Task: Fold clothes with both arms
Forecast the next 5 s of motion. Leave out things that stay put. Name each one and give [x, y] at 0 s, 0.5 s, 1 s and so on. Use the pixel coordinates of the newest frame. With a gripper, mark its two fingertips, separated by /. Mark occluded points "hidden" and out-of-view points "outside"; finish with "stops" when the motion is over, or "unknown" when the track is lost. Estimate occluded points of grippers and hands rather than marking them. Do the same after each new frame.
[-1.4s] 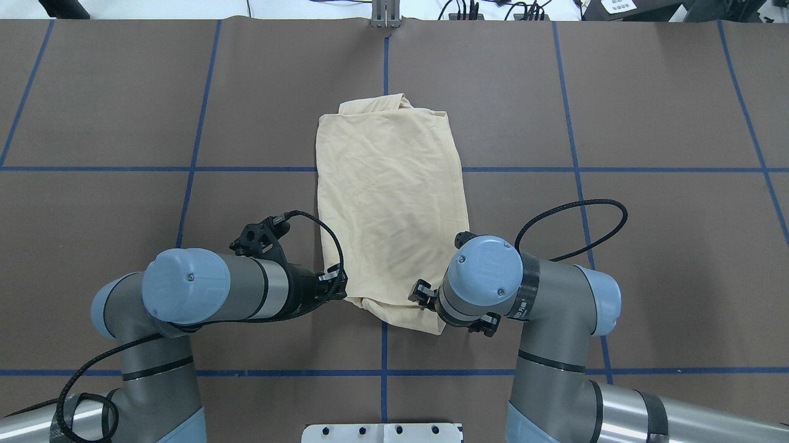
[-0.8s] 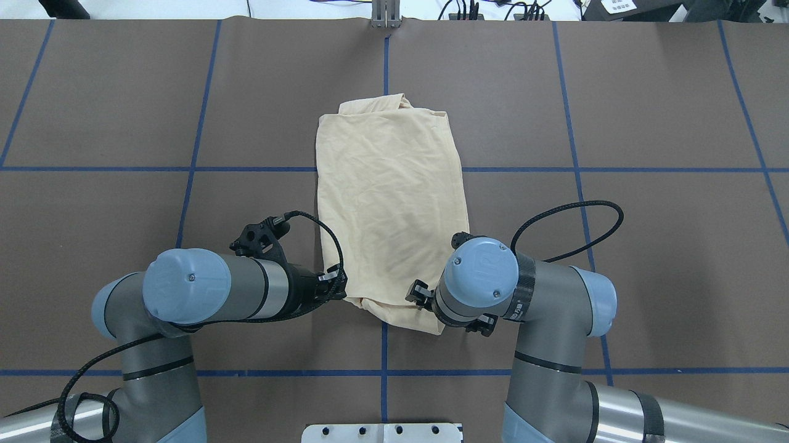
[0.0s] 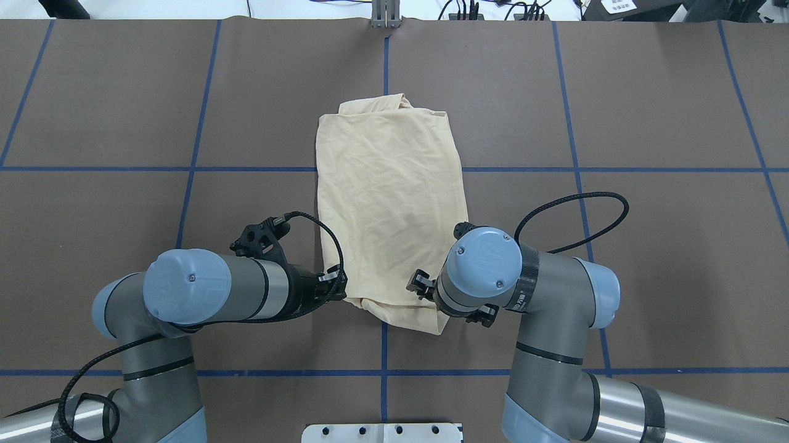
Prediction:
cream garment: [391, 210] [391, 210] [391, 210] [391, 210] [391, 210] [391, 210] [391, 210] [392, 213] [392, 213] [396, 231] [399, 251]
robot's left gripper: [342, 292]/[342, 292] [342, 292]/[343, 291] [342, 292]/[342, 292] [342, 292]/[343, 292] [342, 292]/[342, 292] [342, 292]/[342, 292] [342, 292]/[343, 292] [342, 292]/[343, 292] [342, 292]/[343, 292] [345, 303]/[346, 303] [350, 340]/[351, 340]
robot's right gripper: [424, 296]/[467, 316] [426, 294]/[469, 314] [426, 294]/[469, 314] [426, 297]/[468, 317] [428, 299]/[465, 316] [430, 301]/[462, 316] [435, 304]/[456, 314] [443, 308]/[446, 309] [442, 305]/[443, 305] [444, 319]/[445, 319] [450, 350]/[451, 350]

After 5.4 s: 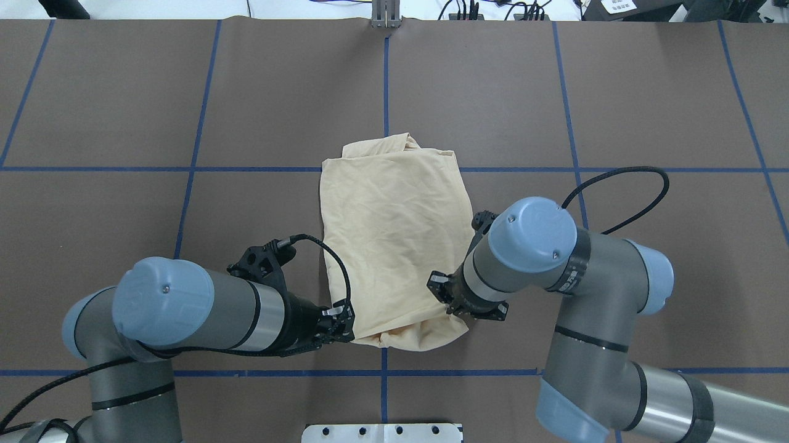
cream garment: [396, 245] [399, 214] [398, 203] [396, 197] stops
robot's left gripper: [350, 334]/[350, 333] [340, 262]/[341, 262] [343, 182]/[343, 181] [326, 152]/[327, 152] [332, 147]/[333, 147] [333, 147]/[334, 146] [318, 144]/[338, 131] [274, 137]/[310, 113] [242, 133]/[278, 112] [233, 135]/[269, 114] [229, 136]/[265, 115]
robot's right gripper: [451, 313]/[452, 313] [457, 239]/[458, 239] [445, 186]/[446, 186] [433, 157]/[434, 158] [431, 150]/[432, 151] [430, 149]/[431, 149] [420, 126]/[451, 142] [385, 144]/[427, 161] [366, 180]/[411, 186] [373, 184]/[415, 183] [374, 159]/[415, 157]

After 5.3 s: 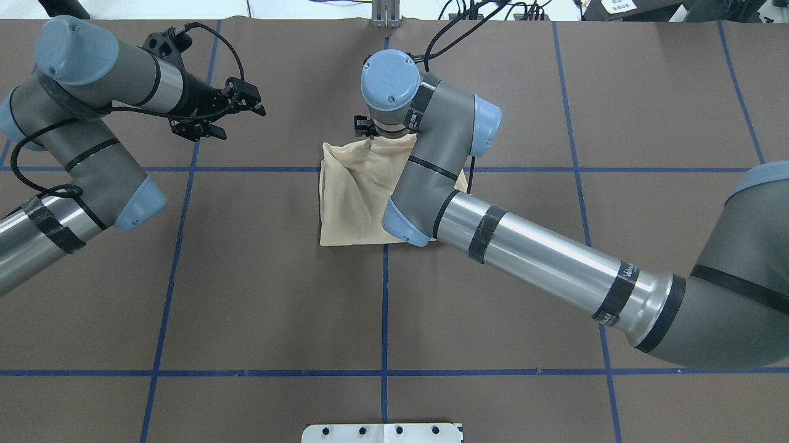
robot's left gripper: [227, 134]/[263, 113] [216, 131]/[252, 110] [211, 130]/[247, 109] [211, 131]/[247, 110] [208, 134]/[244, 112] [205, 133]/[241, 111] [186, 120]/[222, 99] [115, 99]/[154, 89] [4, 79]/[49, 86] outside outside
robot's right gripper: [375, 136]/[416, 133] [369, 110]/[412, 107] [376, 142]/[419, 137] [372, 163]/[414, 158] [363, 147]/[403, 140] [360, 130]/[400, 123] [364, 101]/[406, 97] [430, 93]/[475, 87] [558, 87]/[607, 76] [700, 90]/[749, 75] [777, 91]/outside

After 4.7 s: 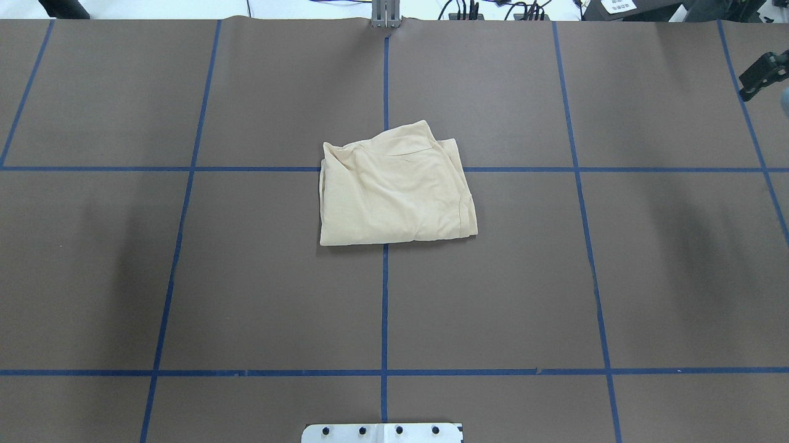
robot's right gripper: [741, 96]/outside outside outside outside outside outside outside outside outside stops

